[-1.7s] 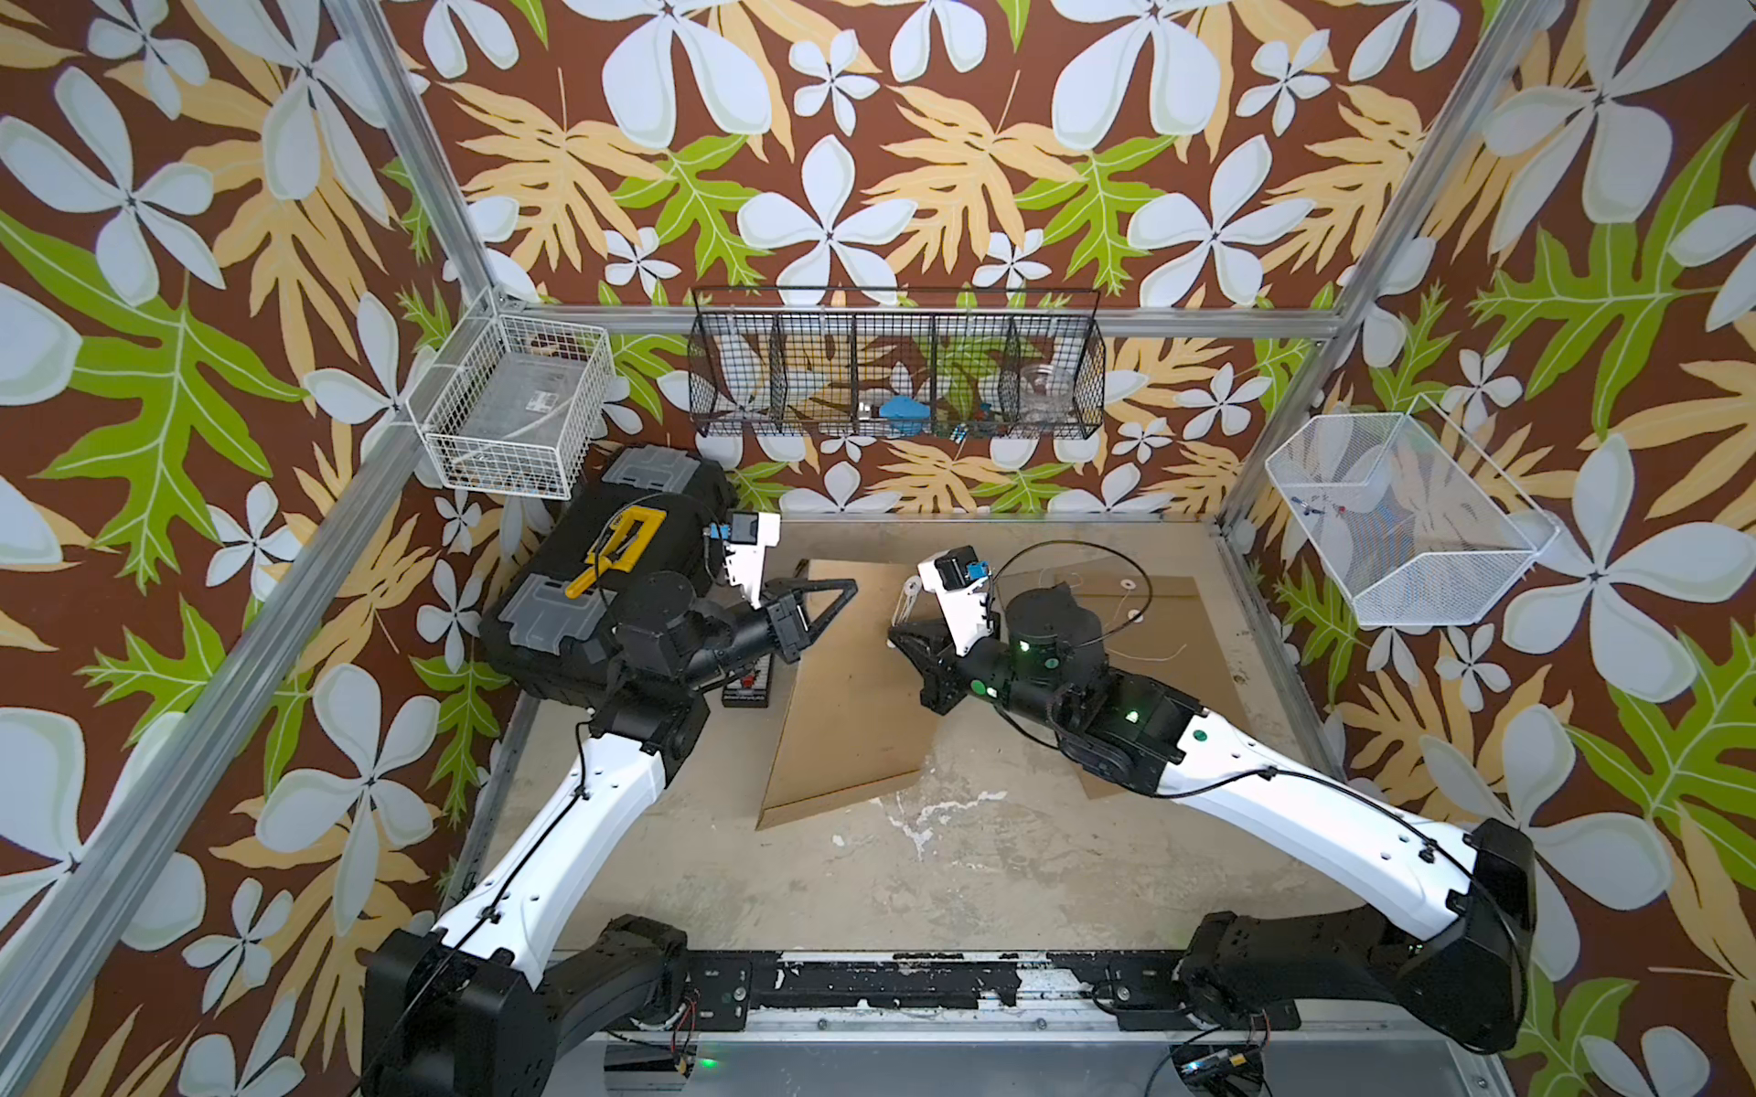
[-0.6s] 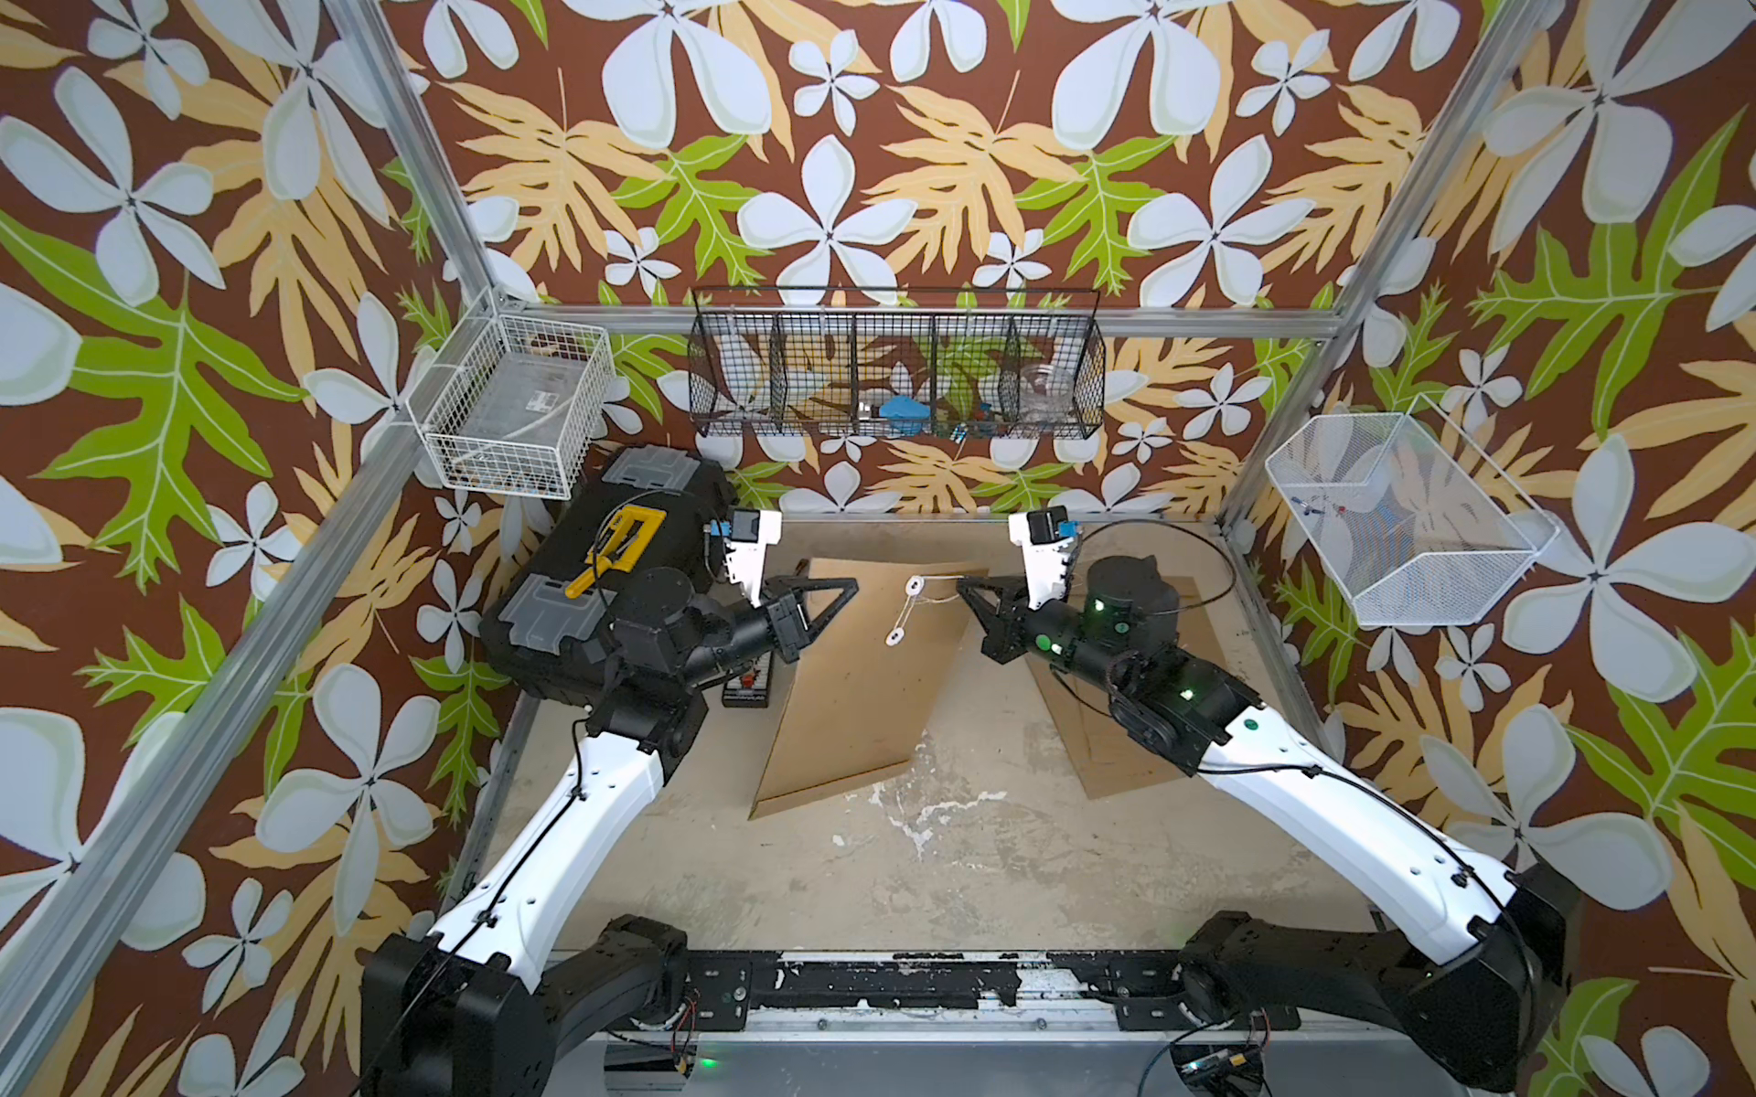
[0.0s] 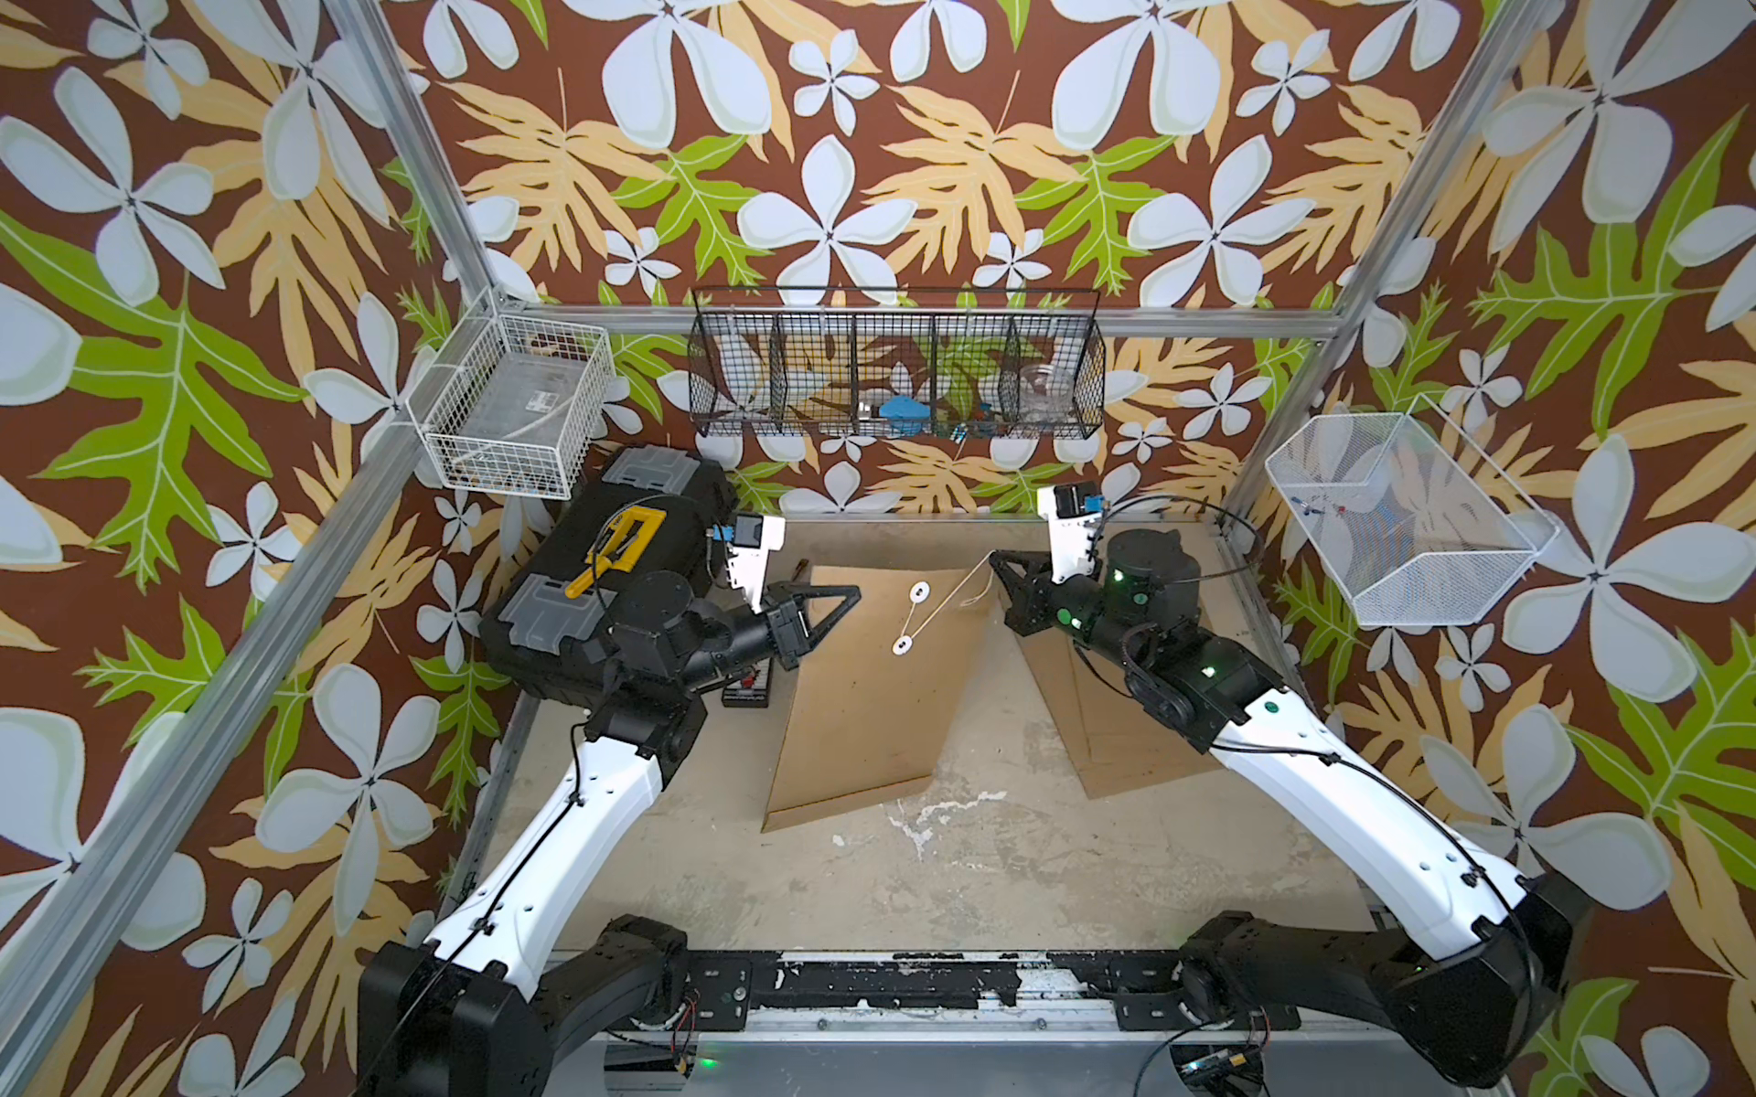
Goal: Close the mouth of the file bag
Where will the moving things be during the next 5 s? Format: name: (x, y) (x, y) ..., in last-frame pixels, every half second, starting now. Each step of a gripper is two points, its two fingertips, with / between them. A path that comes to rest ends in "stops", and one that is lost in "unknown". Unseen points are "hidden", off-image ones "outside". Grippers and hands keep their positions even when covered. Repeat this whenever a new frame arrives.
robot's right gripper: (993, 556)/(994, 555) (959, 541)/(959, 541) (910, 555)/(911, 554) (899, 615)/(901, 615) (914, 655)/(915, 654) (933, 654)/(934, 654) (935, 666)/(936, 666) (920, 664)/(932, 660) (924, 639)/(935, 640) (902, 626)/(908, 629) (923, 622)/(924, 623)

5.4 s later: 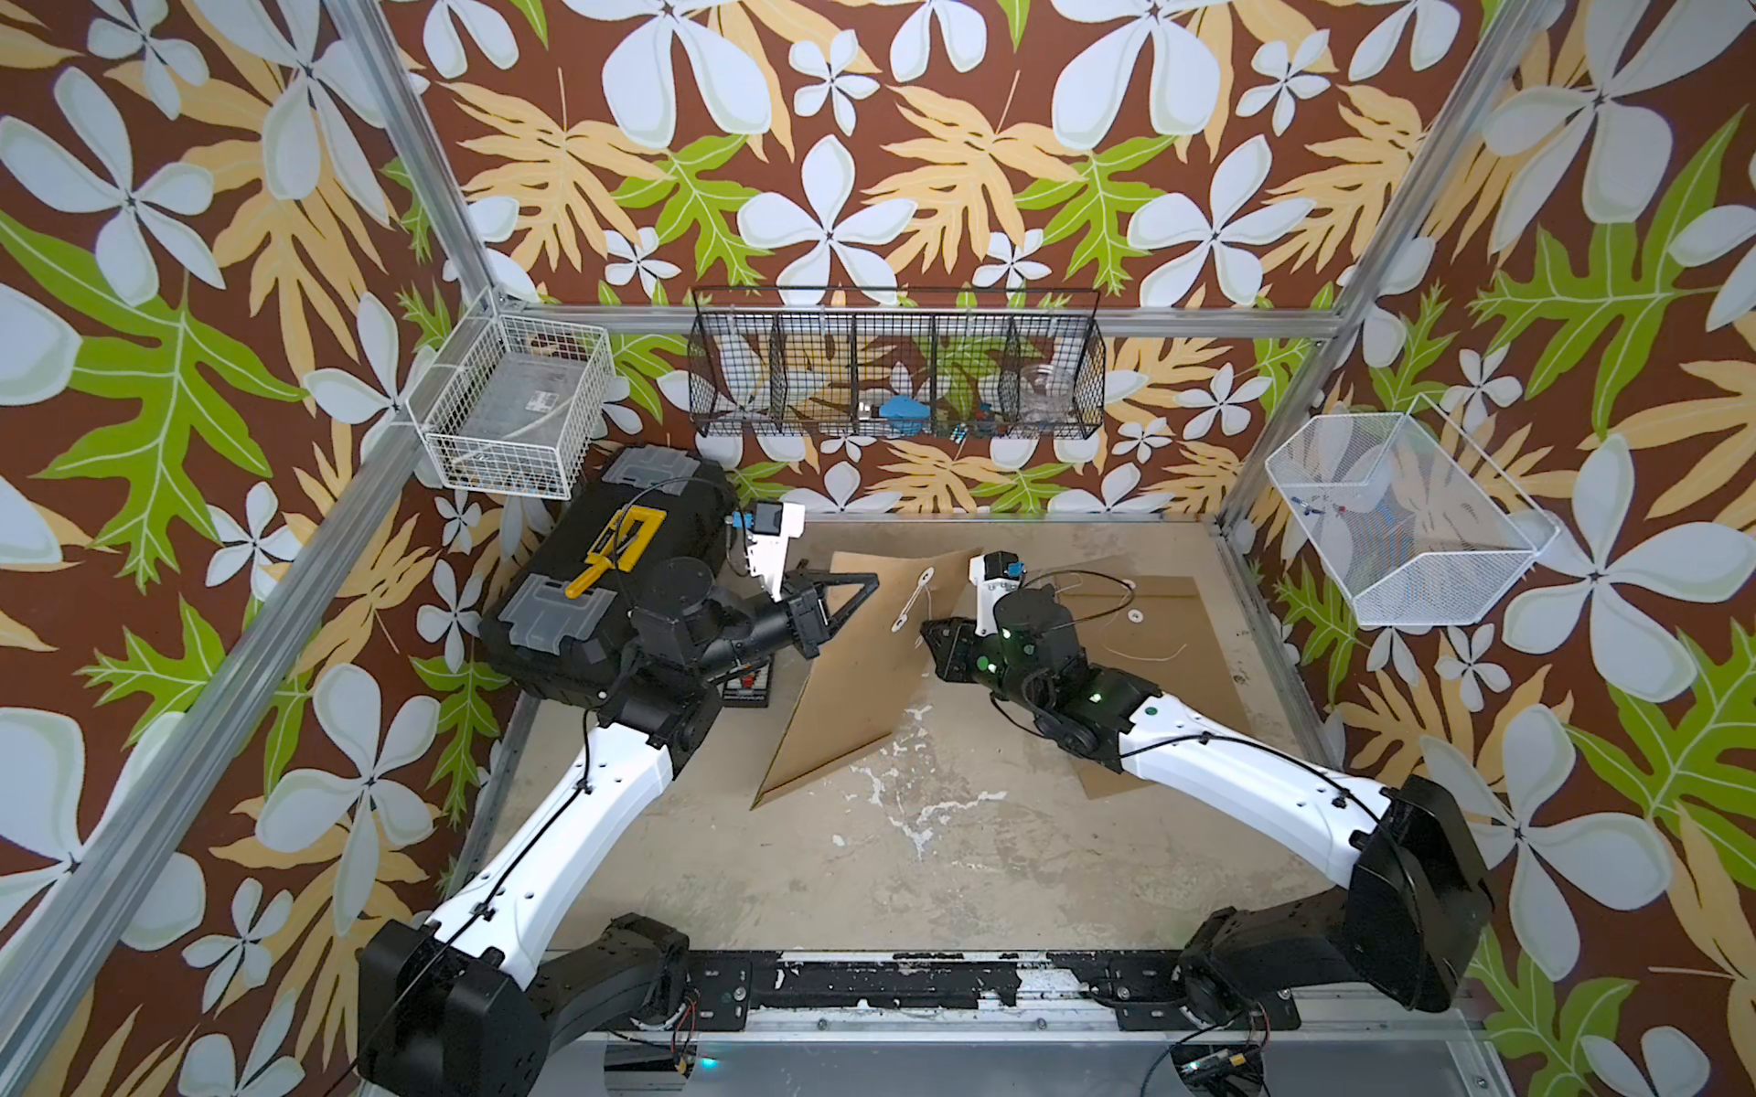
robot's right gripper: (923, 626)/(933, 627) (919, 639)/(931, 639) (910, 623)/(926, 621) (916, 628)/(922, 627) (952, 635)/(953, 634) (984, 598)/(985, 598) (964, 556)/(964, 556) (895, 566)/(896, 566) (888, 615)/(889, 614) (936, 647)/(937, 647) (898, 664)/(899, 664)

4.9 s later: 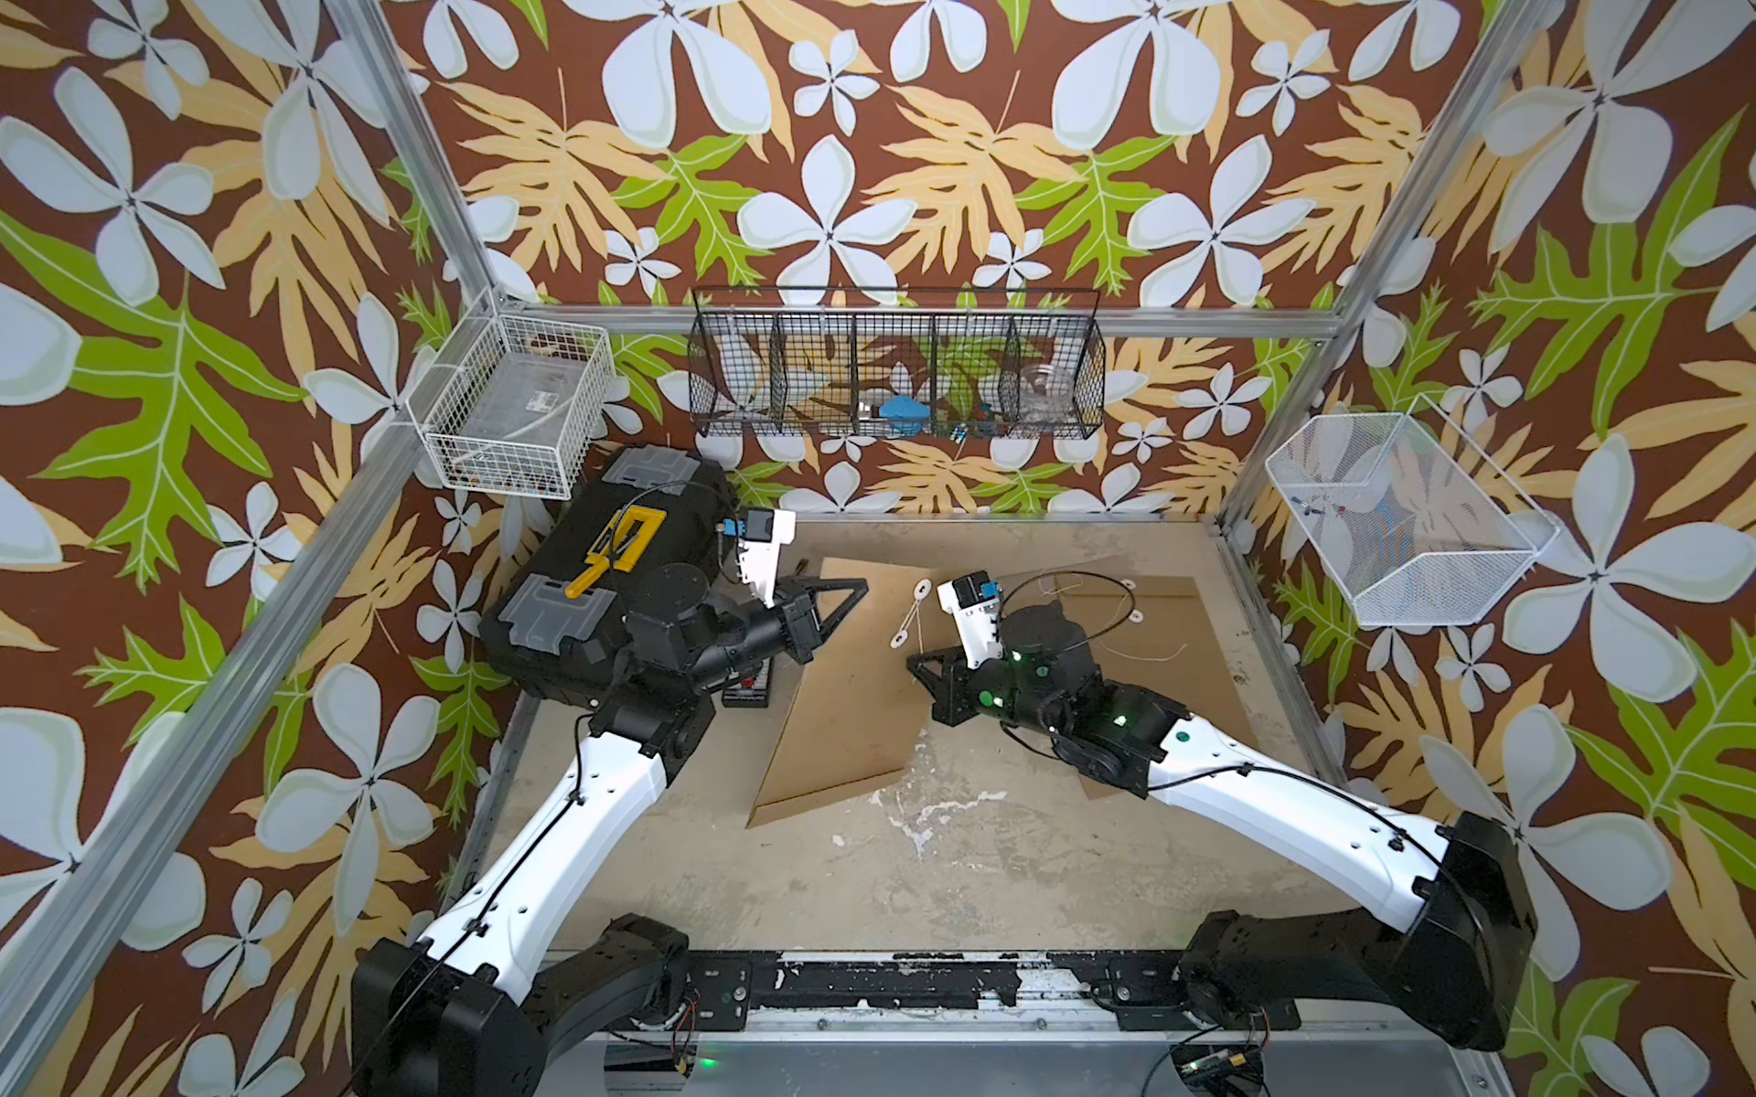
robot's right gripper: (907, 664)/(908, 664) (912, 644)/(913, 644) (936, 610)/(937, 610) (936, 581)/(937, 581) (916, 580)/(917, 580) (894, 592)/(895, 592) (883, 632)/(884, 631) (904, 641)/(910, 640) (904, 636)/(912, 635) (912, 632)/(913, 632) (929, 596)/(930, 596)

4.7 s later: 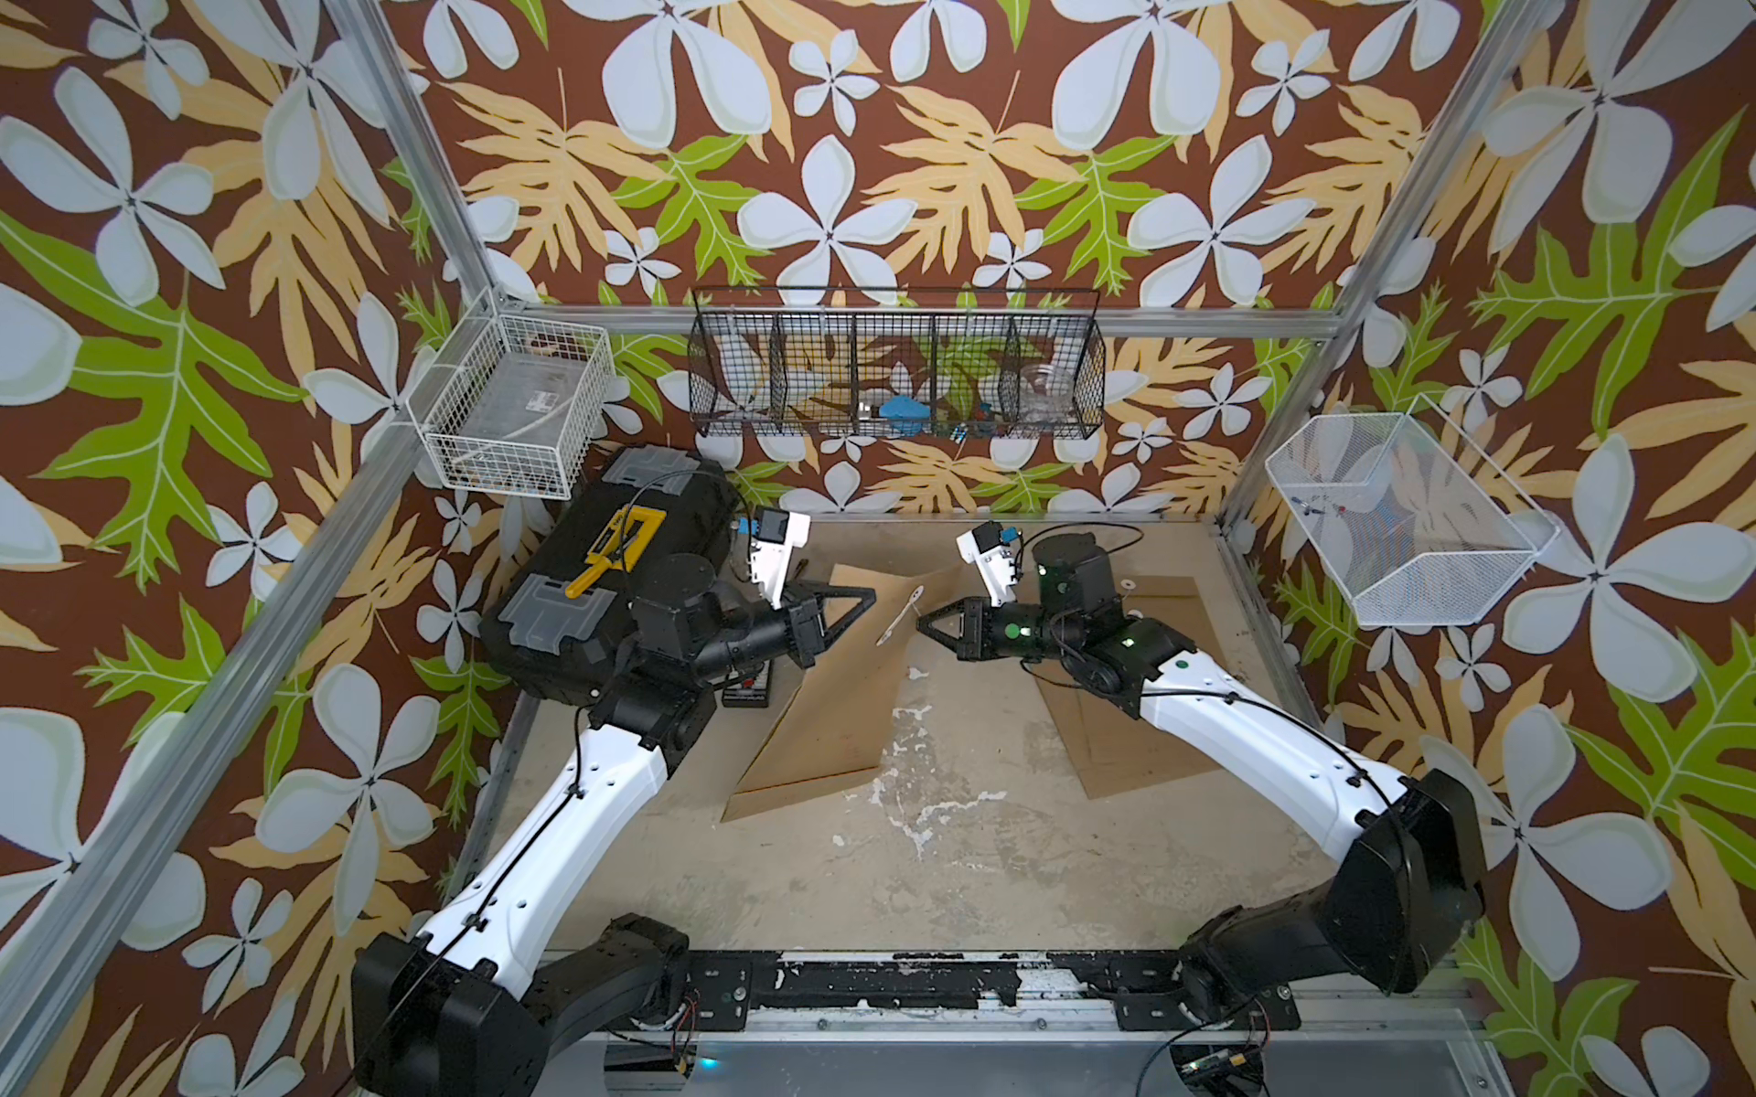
brown paper file bag: (837, 691) (834, 696) (830, 700) (831, 699) (853, 683) (866, 662) (890, 654) (874, 689) (848, 734) (834, 741) (829, 744)
robot's left gripper: (872, 595)/(873, 596) (872, 601)/(873, 602) (873, 602)/(874, 603) (872, 605)/(873, 606) (838, 575)/(839, 575) (855, 561)/(856, 561) (857, 538)/(857, 538) (780, 555)/(808, 547) (780, 597)/(811, 590) (809, 606)/(841, 600) (817, 609)/(850, 605)
robot's right gripper: (919, 624)/(920, 624) (934, 584)/(935, 584) (911, 588)/(912, 588) (894, 622)/(895, 622) (922, 672)/(938, 668) (942, 685)/(961, 673) (955, 676)/(956, 674) (969, 714)/(970, 714) (917, 739)/(918, 739) (884, 727)/(887, 728) (934, 675)/(967, 678)

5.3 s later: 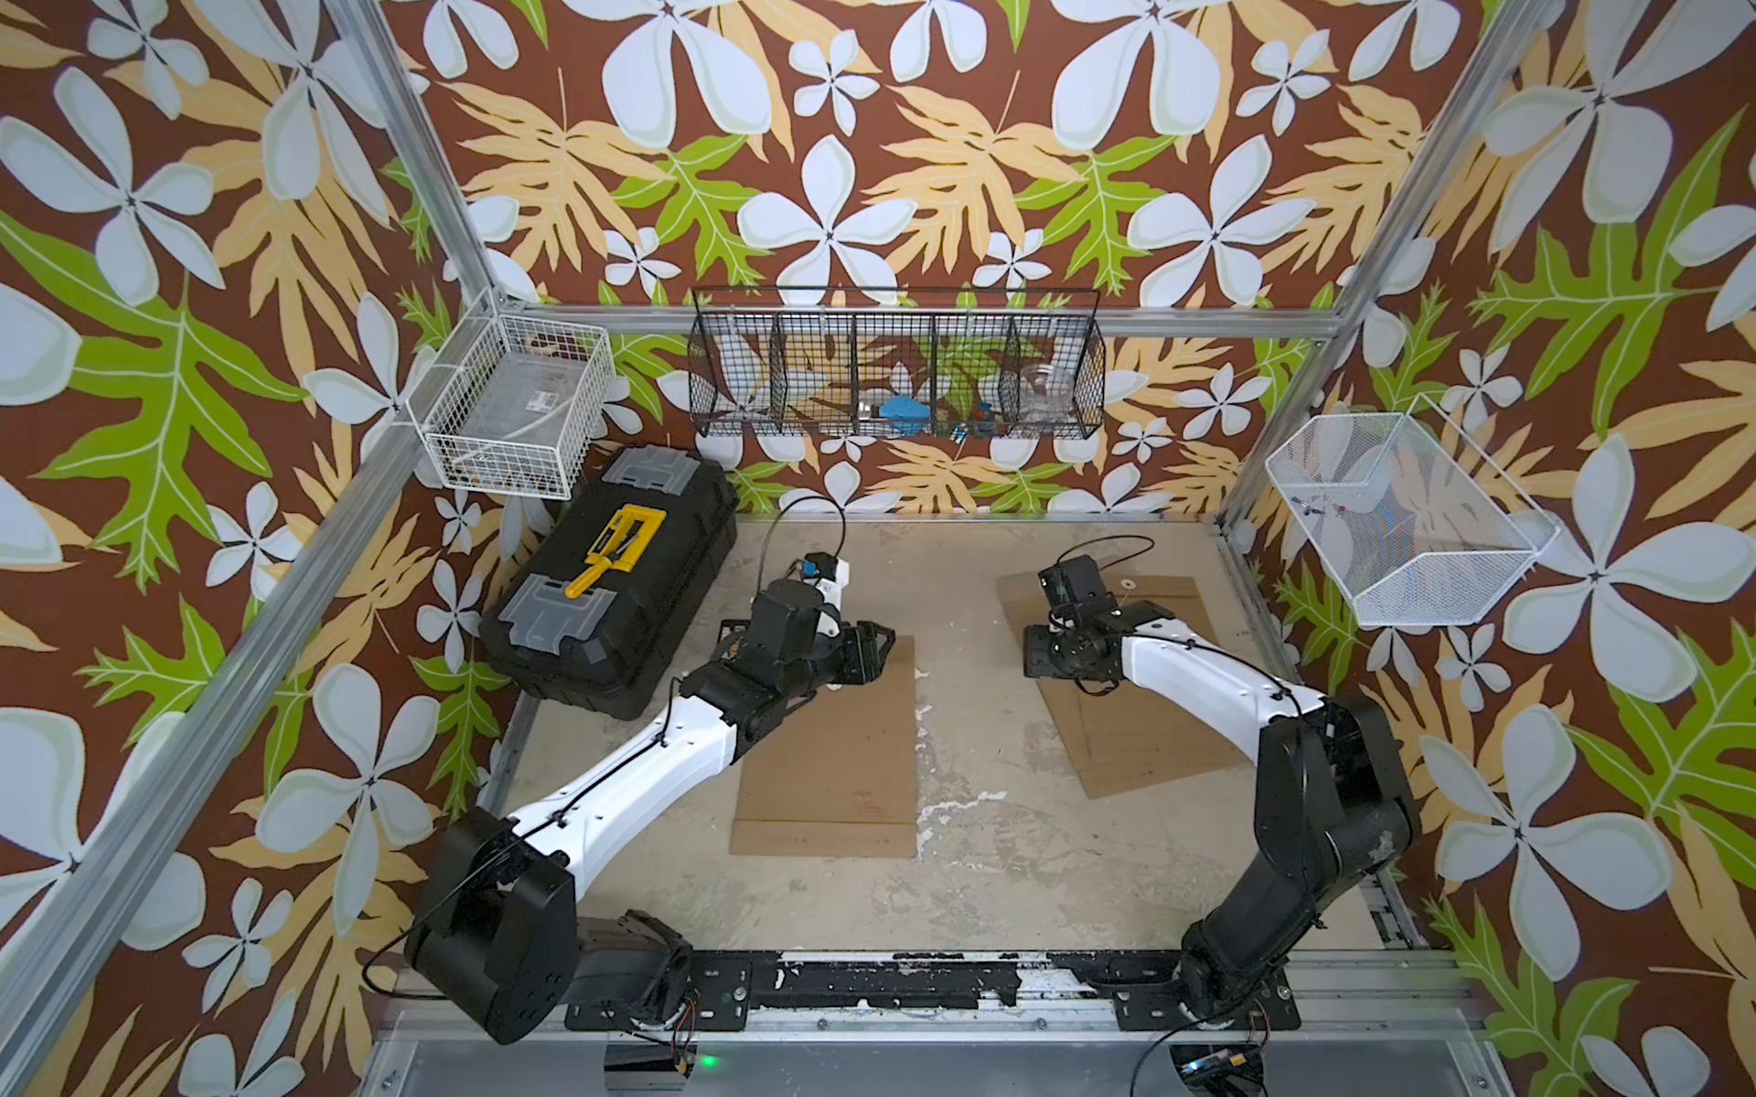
brown paper file bag: (1147, 669) (1142, 672) (1124, 679) (1093, 693) (1097, 692) (1079, 680) (1064, 675) (1064, 673) (1075, 662) (1085, 637) (1054, 563)
brown paper file bag: (1108, 677) (1102, 674) (1087, 675) (1072, 683) (1081, 684) (1061, 681) stops
robot's left gripper: (861, 638)/(895, 638) (897, 658)/(930, 661) (917, 665)/(949, 667) (968, 709)/(1001, 711) (1001, 717)/(1039, 720) (1026, 720)/(1060, 719) (1037, 724)/(1061, 721) (1029, 714)/(1059, 708) (1032, 716)/(1042, 714) (1039, 670)/(1041, 670) (945, 625)/(947, 626)
robot's right gripper: (1030, 659)/(1071, 660) (1077, 702)/(1109, 700) (1041, 696)/(1054, 701) (1034, 671)/(1055, 681) (1081, 723)/(1103, 737) (1073, 715)/(1093, 728) (1072, 712)/(1092, 724) (1071, 716)/(1090, 729) (1070, 716)/(1089, 728) (1085, 639)/(1104, 652) (1094, 598)/(1123, 608)

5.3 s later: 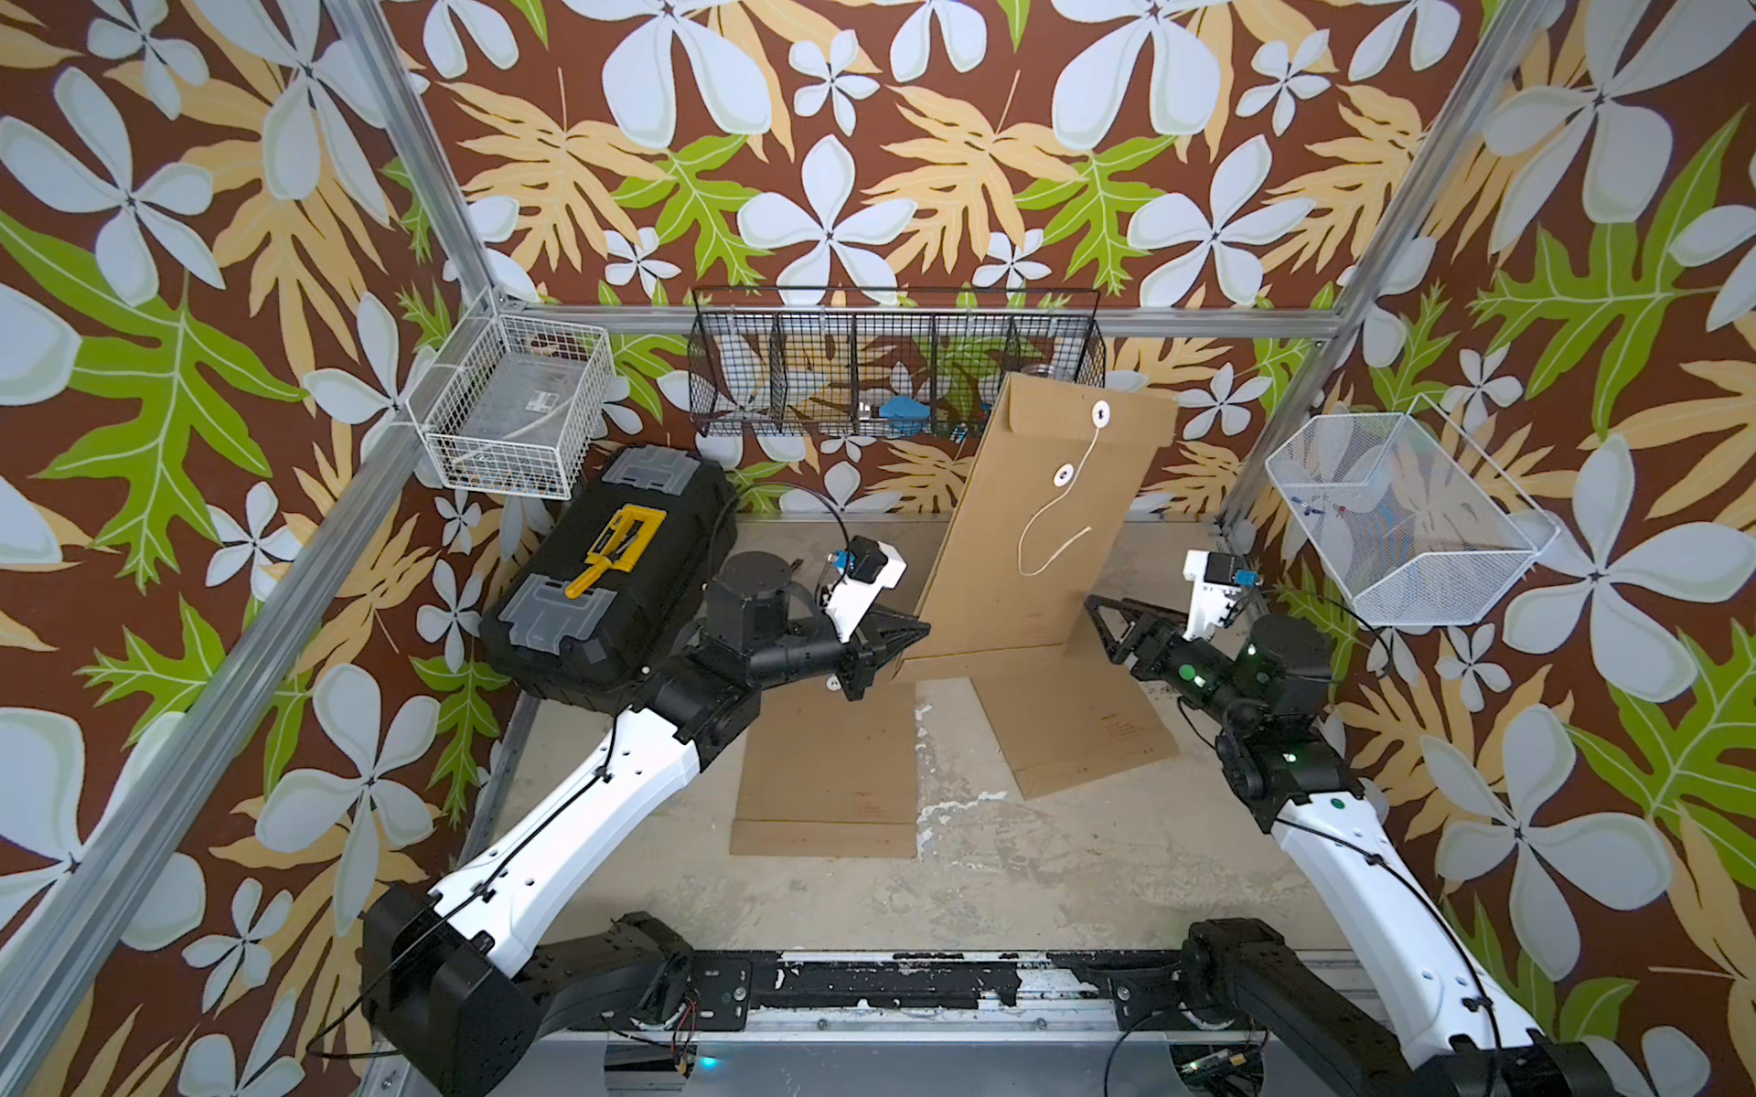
brown paper file bag: (1037, 524) (1037, 530) (1037, 537) (997, 565) (963, 590) (948, 607) (920, 591) (897, 575) (890, 559) (902, 570) (914, 565)
robot's left gripper: (926, 628)/(928, 630) (913, 642)/(914, 644) (900, 623)/(901, 624) (852, 558)/(875, 576) (871, 542)/(878, 552) (874, 561)/(874, 562) (859, 558)/(859, 558) (847, 554)/(848, 555) (840, 541)/(841, 542) (854, 556)/(855, 557) (867, 556)/(868, 557)
robot's right gripper: (1090, 600)/(1120, 603) (1078, 590)/(1092, 577) (1087, 586)/(1087, 586) (1054, 604)/(1054, 604) (1020, 636)/(1020, 635) (1010, 643)/(1010, 642) (1021, 658)/(1035, 648) (991, 707)/(1000, 701) (988, 716)/(1000, 708) (927, 683)/(939, 674) (910, 664)/(919, 658)

